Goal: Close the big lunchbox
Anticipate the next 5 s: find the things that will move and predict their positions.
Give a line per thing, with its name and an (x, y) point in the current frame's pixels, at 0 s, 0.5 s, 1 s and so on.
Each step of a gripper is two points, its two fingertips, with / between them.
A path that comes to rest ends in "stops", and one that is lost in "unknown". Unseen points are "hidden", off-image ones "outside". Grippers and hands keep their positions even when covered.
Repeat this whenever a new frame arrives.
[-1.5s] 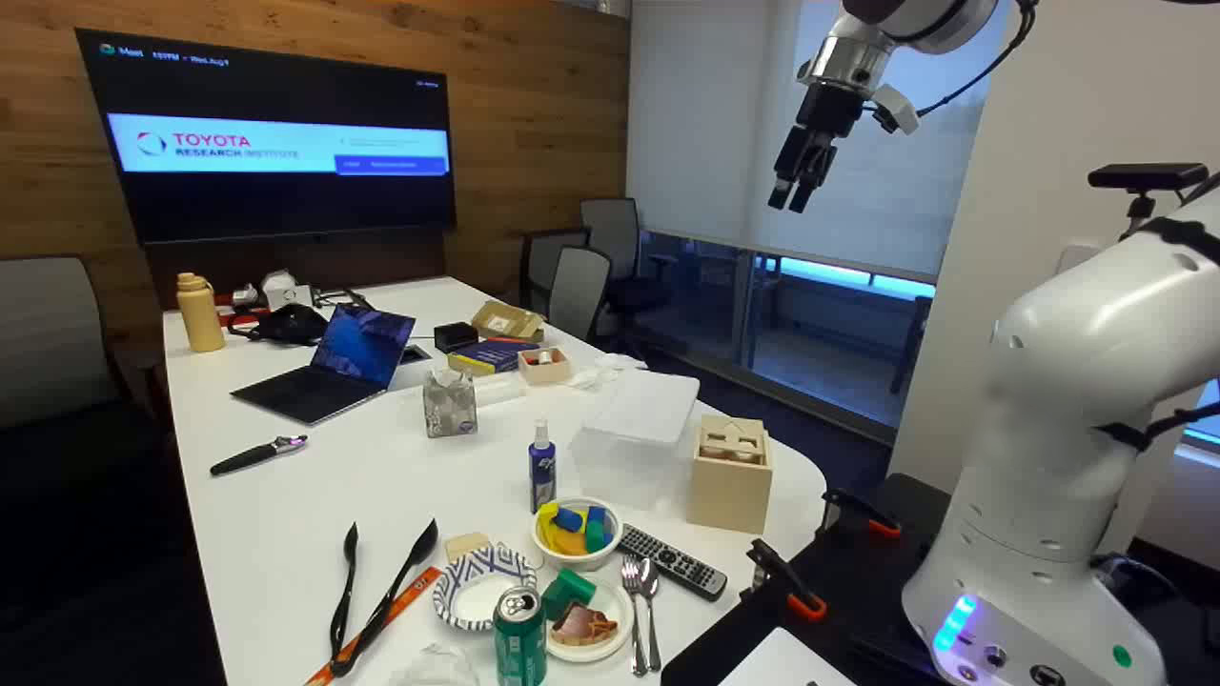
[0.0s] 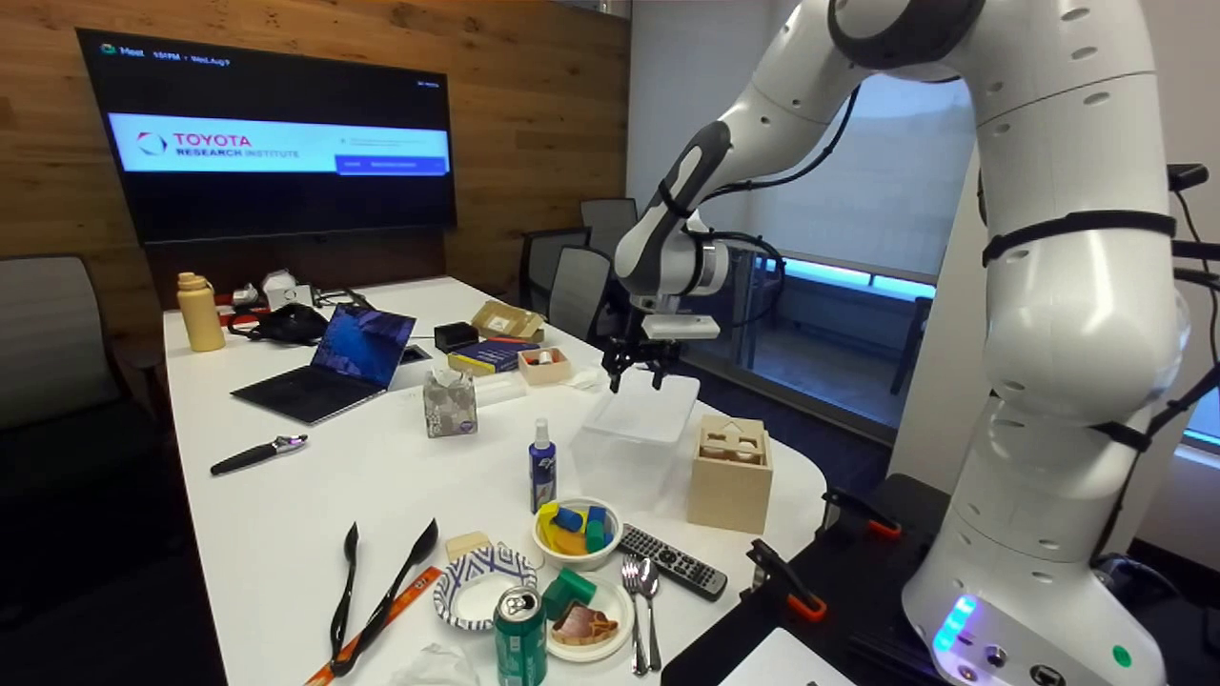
translucent lunchbox lid: (642, 406) (642, 406) (642, 406) (642, 406) (641, 410) (638, 415) (636, 420) (632, 426) stops
gripper: (654, 387)/(616, 390) (655, 400)/(616, 401) (646, 416)/(608, 417) (640, 429)/(602, 429) (640, 437)/(601, 437) (639, 445)/(601, 445) (631, 453)/(594, 452) (623, 461)/(586, 460) (621, 465)/(586, 463) (618, 461)/(583, 458) (610, 442)/(576, 440)

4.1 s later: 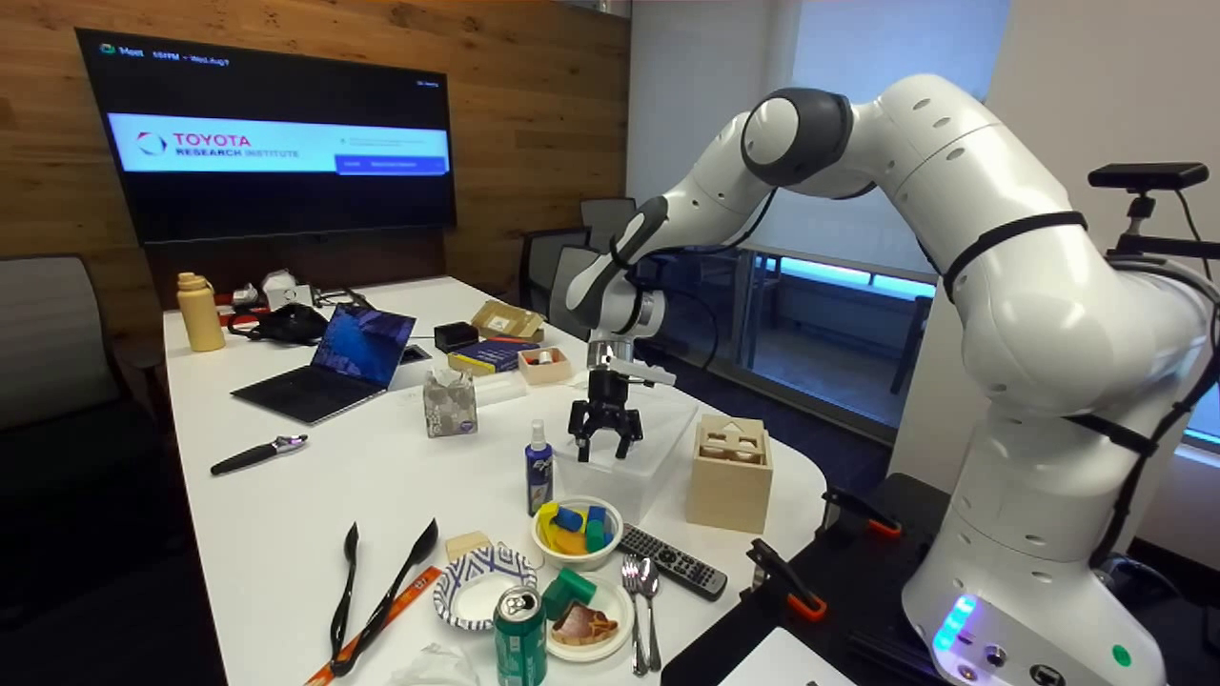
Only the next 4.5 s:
gripper: (621, 465)/(586, 463) (616, 455)/(581, 452) (610, 441)/(576, 440) (613, 465)/(581, 459) (612, 472)/(582, 463) (606, 449)/(575, 443) (607, 433)/(574, 437) (626, 452)/(591, 463) stops

